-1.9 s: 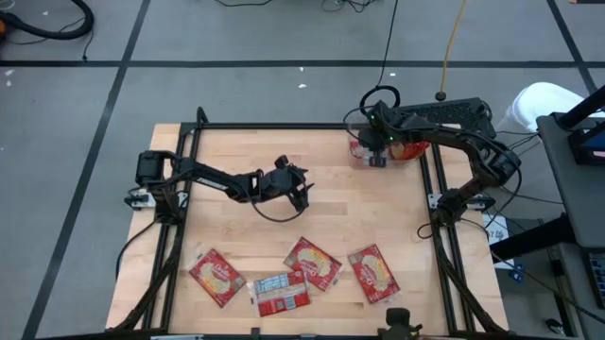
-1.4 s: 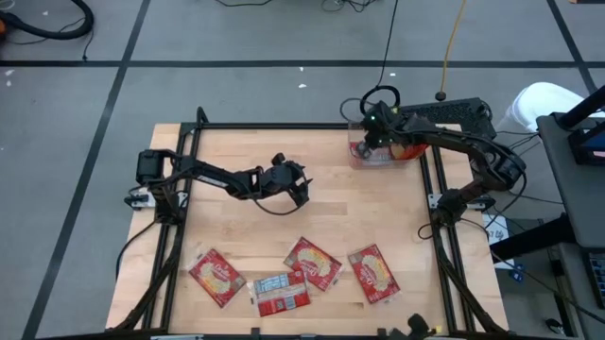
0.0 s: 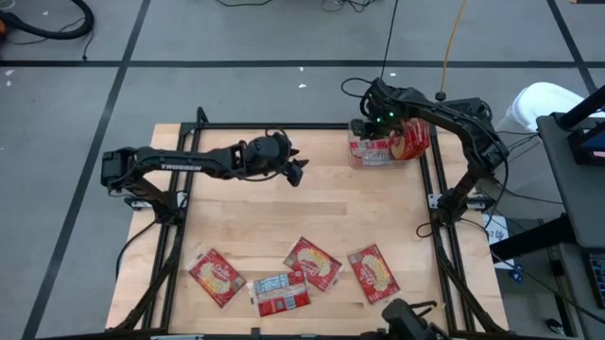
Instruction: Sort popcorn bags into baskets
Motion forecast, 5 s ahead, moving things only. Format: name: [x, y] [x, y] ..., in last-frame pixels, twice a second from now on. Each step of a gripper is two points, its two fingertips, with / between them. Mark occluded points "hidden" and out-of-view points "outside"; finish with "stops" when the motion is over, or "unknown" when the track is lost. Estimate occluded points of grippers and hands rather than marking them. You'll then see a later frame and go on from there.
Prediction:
robot's right gripper: [360, 139]/[368, 139] [357, 147]/[366, 144] [359, 151]/[367, 145] [360, 159]/[369, 153] [361, 159]/[370, 150] [360, 159]/[368, 149] [359, 155]/[370, 149] [362, 162]/[371, 156] [366, 161]/[367, 160] [365, 154]/[365, 154] [364, 150]/[364, 150]

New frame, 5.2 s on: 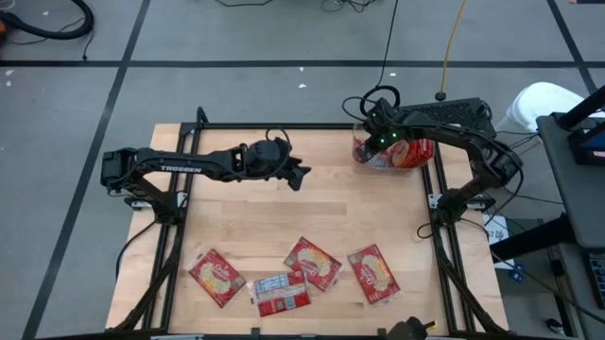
red popcorn bag: [378, 153] [383, 150] [389, 149] [394, 148] [399, 147] [401, 146] [402, 146] [402, 146] [389, 150] [384, 157] [380, 155]
robot's left gripper: [302, 161]/[310, 169] [308, 140]/[317, 148] [321, 106]/[330, 115] [354, 130]/[357, 143] [363, 138]/[366, 151] [364, 139]/[367, 152] [371, 141]/[374, 154] [374, 139]/[378, 152] [376, 147]/[380, 160] [368, 134]/[374, 146] [329, 127]/[338, 136]
robot's right gripper: [365, 149]/[365, 149] [372, 146]/[372, 146] [383, 144]/[383, 144] [387, 145]/[387, 145] [397, 144]/[397, 144] [405, 143]/[405, 143] [406, 143]/[406, 143] [406, 143]/[406, 143] [407, 142]/[407, 142] [402, 135]/[404, 135] [370, 140]/[374, 132]

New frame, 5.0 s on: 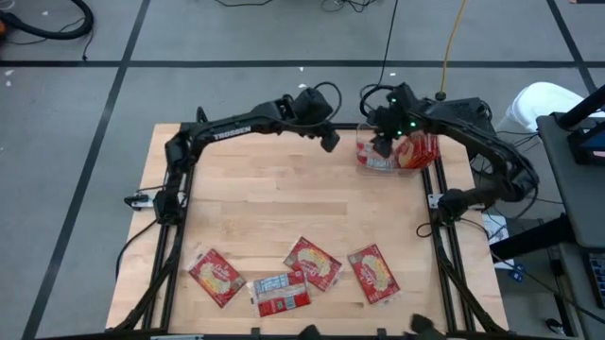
robot's left gripper: [329, 127]/[338, 136] [323, 141]/[332, 150] [324, 144]/[334, 154] [325, 144]/[334, 154] [329, 141]/[337, 151] [342, 133]/[350, 143] [338, 140]/[346, 151] [341, 149]/[348, 161] [339, 143]/[346, 154] [339, 145]/[347, 155] [335, 157]/[343, 168]
robot's right gripper: [370, 140]/[374, 132] [364, 158]/[365, 148] [367, 161]/[368, 152] [370, 159]/[370, 158] [376, 147]/[376, 147] [387, 146]/[387, 146] [373, 154]/[374, 149] [386, 152]/[389, 144] [404, 147]/[408, 140] [376, 150]/[378, 144] [367, 159]/[367, 151]

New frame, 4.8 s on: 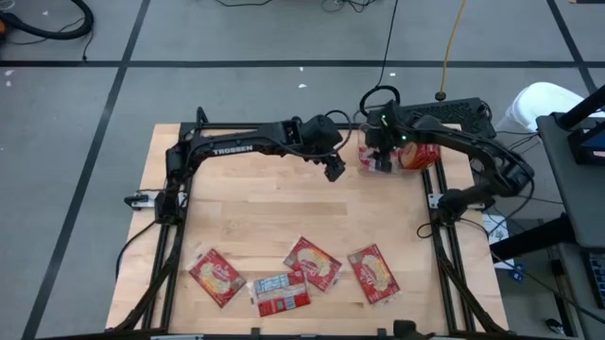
red popcorn bag: [381, 159] [381, 159] [381, 159] [381, 156] [380, 152] [379, 147] [378, 142] [377, 138] [378, 134] [352, 106] [333, 110]
robot's left gripper: [336, 152]/[344, 163] [336, 159]/[344, 171] [337, 159]/[344, 171] [336, 158]/[344, 169] [339, 155]/[346, 166] [347, 128]/[355, 139] [356, 125]/[367, 137] [353, 129]/[362, 136] [363, 124]/[363, 124] [353, 97]/[353, 97] [324, 99]/[324, 99]
robot's right gripper: [367, 155]/[367, 147] [366, 160]/[366, 153] [370, 161]/[370, 154] [369, 158]/[369, 158] [373, 148]/[373, 148] [378, 140]/[378, 140] [378, 135]/[378, 135] [376, 130]/[376, 130] [378, 126]/[378, 126] [382, 112]/[384, 109] [355, 88]/[357, 96]

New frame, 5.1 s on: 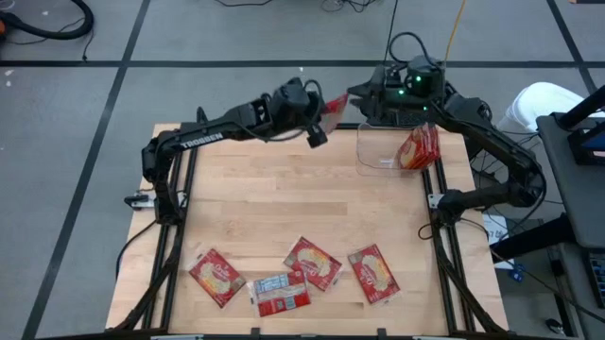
red popcorn bag: [331, 114] [336, 129] [333, 131] [345, 127] [357, 122] [401, 138] [410, 144] [404, 148] [400, 151] [399, 138] [397, 122]
clear plastic basket: [396, 152] [396, 152] [396, 152] [396, 152] [396, 152] [396, 152] [396, 152] [393, 163] stops
robot's left gripper: [324, 104]/[324, 104] [332, 119]/[332, 119] [338, 128]/[338, 128] [336, 129]/[337, 133] [296, 117]/[302, 129] [289, 117]/[295, 124] [291, 123]/[296, 129] [291, 126]/[297, 132] [313, 136]/[317, 143] [370, 187]/[370, 196] [382, 201]/[383, 210]
robot's right gripper: [348, 91]/[350, 101] [342, 110]/[347, 123] [338, 115]/[340, 124] [340, 118]/[340, 119] [369, 120]/[369, 120] [407, 134]/[407, 134] [409, 140]/[409, 140] [400, 136]/[401, 136] [399, 140]/[399, 140] [416, 139]/[416, 139] [409, 117]/[409, 117]

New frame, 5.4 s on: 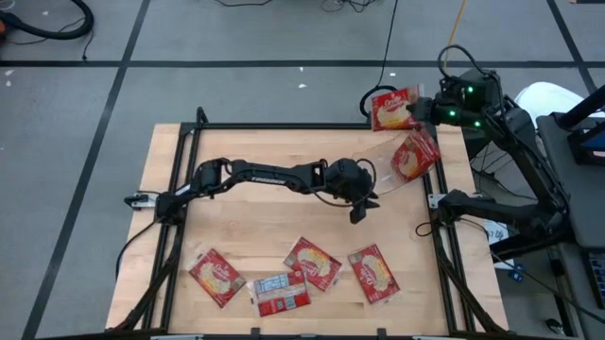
red popcorn bag: [396, 109] [395, 107] [396, 110] [402, 123] [409, 136] [411, 142] [411, 144] [411, 146] stops
clear plastic basket: [392, 165] [392, 165] [394, 159] [395, 155] [396, 152] stops
robot's left gripper: [377, 198]/[378, 206] [375, 200]/[376, 208] [371, 186]/[374, 193] [363, 169]/[366, 175] [355, 170]/[358, 176] [342, 163]/[345, 170] [337, 157]/[340, 164] stops
robot's right gripper: [407, 107]/[407, 107] [407, 106]/[407, 106] [408, 109]/[408, 109] [420, 127]/[420, 127] [417, 134]/[417, 134] [413, 136]/[413, 136] [411, 129]/[411, 129] [413, 138]/[413, 138] [414, 136]/[414, 136] stops

